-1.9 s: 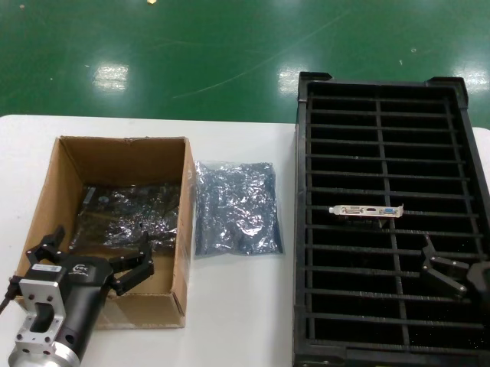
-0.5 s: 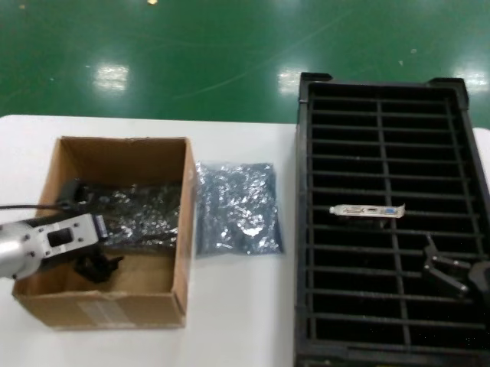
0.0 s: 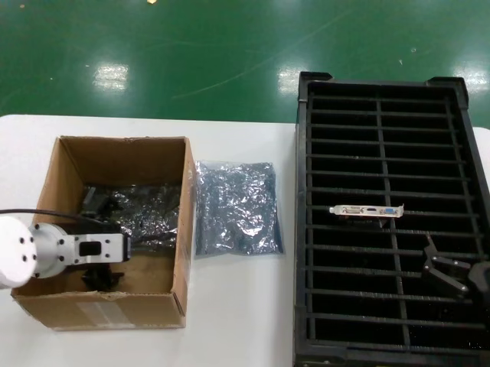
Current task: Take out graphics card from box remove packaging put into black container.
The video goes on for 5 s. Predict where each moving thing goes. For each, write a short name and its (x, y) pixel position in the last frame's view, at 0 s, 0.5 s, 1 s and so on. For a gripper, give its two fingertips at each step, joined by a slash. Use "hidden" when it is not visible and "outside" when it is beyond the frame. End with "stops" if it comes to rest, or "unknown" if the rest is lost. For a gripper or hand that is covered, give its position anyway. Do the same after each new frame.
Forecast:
graphics card: (121, 217) (121, 217) (121, 215) (119, 208) (116, 199) (110, 178) (103, 167) (111, 161) (152, 196) stops
translucent antistatic bag: (130, 217) (130, 217) (130, 215) (128, 208) (126, 200) (122, 177) (117, 165) (129, 160) (166, 193) stops
robot's left gripper: (119, 209)/(121, 272) (128, 207)/(128, 256) (130, 210)/(129, 238) (126, 208)/(126, 218) (122, 193)/(122, 197) (113, 163)/(113, 167) (99, 144)/(100, 148) (108, 140)/(109, 145) (147, 174)/(147, 178) stops
robot's right gripper: (430, 238)/outside (430, 238)/outside (430, 238)/outside (430, 238)/outside (430, 238)/outside (430, 238)/outside (430, 238)/outside (430, 238)/outside (430, 238)/outside (435, 199)/outside (331, 160)/(408, 135)

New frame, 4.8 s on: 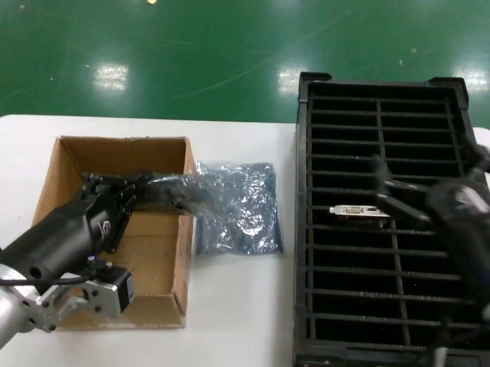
translucent antistatic bag: (165, 195) (165, 194) (166, 193) (166, 194) (166, 194) (166, 194) (166, 194) (164, 195) (158, 198) (152, 199) (153, 200)
robot's right gripper: (378, 159)/(461, 141) (289, 187)/(352, 152) (269, 213)/(299, 185) (232, 240)/(244, 224) (215, 235)/(218, 231) (234, 210)/(237, 206) (223, 199)/(226, 196) (207, 203)/(209, 199) (190, 210)/(192, 206) (186, 210)/(189, 205) (179, 210)/(188, 196)

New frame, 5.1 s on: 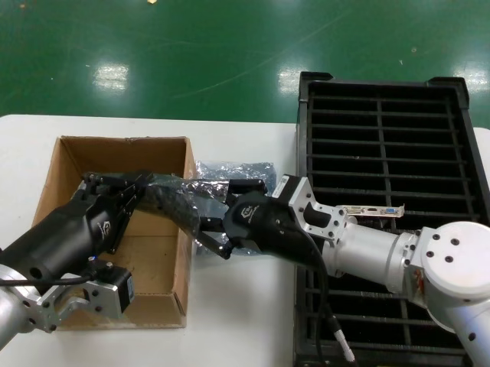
graphics card: (152, 199) (155, 201) (158, 203) (161, 206) (174, 202) (188, 198) (227, 144) (281, 155) (335, 166) (349, 171) (346, 173)
translucent antistatic bag: (154, 200) (154, 198) (155, 195) (155, 192) (157, 192) (159, 191) (158, 189) (159, 185) (159, 181) stops
robot's right gripper: (177, 208)/(188, 192) (176, 198)/(186, 185) (189, 186)/(195, 178) (193, 183)/(199, 175) (177, 197)/(182, 188) (200, 176)/(205, 166) (243, 126)/(250, 117) (341, 98)/(348, 86) (373, 151)/(378, 141) (347, 161)/(350, 152) (345, 157)/(347, 149)

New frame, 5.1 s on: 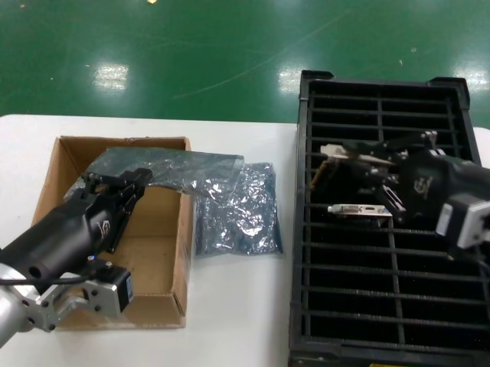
graphics card: (348, 174) (362, 209) (363, 216) (363, 217) (359, 220) (359, 225) (359, 231) stops
translucent antistatic bag: (159, 177) (159, 177) (159, 177) (159, 177) (159, 177) (159, 177) (159, 177) (170, 173) (188, 165) (205, 157) (237, 155)
robot's left gripper: (147, 174)/(148, 178) (147, 174)/(148, 178) (147, 174)/(148, 178) (147, 174)/(148, 178) (147, 174)/(148, 178) (147, 174)/(148, 178) (147, 174)/(148, 178) (147, 174)/(148, 178) (147, 174)/(148, 178) (166, 164)/(167, 169) (209, 153)/(213, 156)
robot's right gripper: (349, 160)/(351, 152) (366, 191)/(367, 182) (365, 199)/(366, 191) (365, 201)/(366, 193) (359, 209)/(360, 200) (356, 212)/(357, 204) (355, 225)/(356, 215) (353, 218)/(356, 197) (379, 160)/(420, 119) (404, 159)/(479, 124) (402, 163)/(484, 125)

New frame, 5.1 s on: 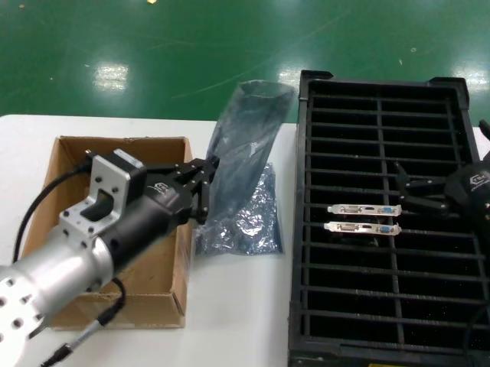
translucent antistatic bag: (243, 154) (262, 172) (247, 241) stops
robot's left gripper: (210, 159)/(215, 161) (233, 169)/(239, 170) (204, 139)/(223, 143) (87, 30)/(146, 64) (92, 53)/(177, 97) (95, 87)/(184, 125) (90, 127)/(177, 154) (78, 176)/(163, 191) (67, 220)/(148, 227) stops
robot's right gripper: (402, 163)/(485, 125) (402, 163)/(485, 125) (402, 163)/(485, 125) (401, 164)/(485, 126) (402, 173)/(487, 140) (407, 184)/outside (413, 199)/outside (422, 217)/outside (429, 234)/outside stops

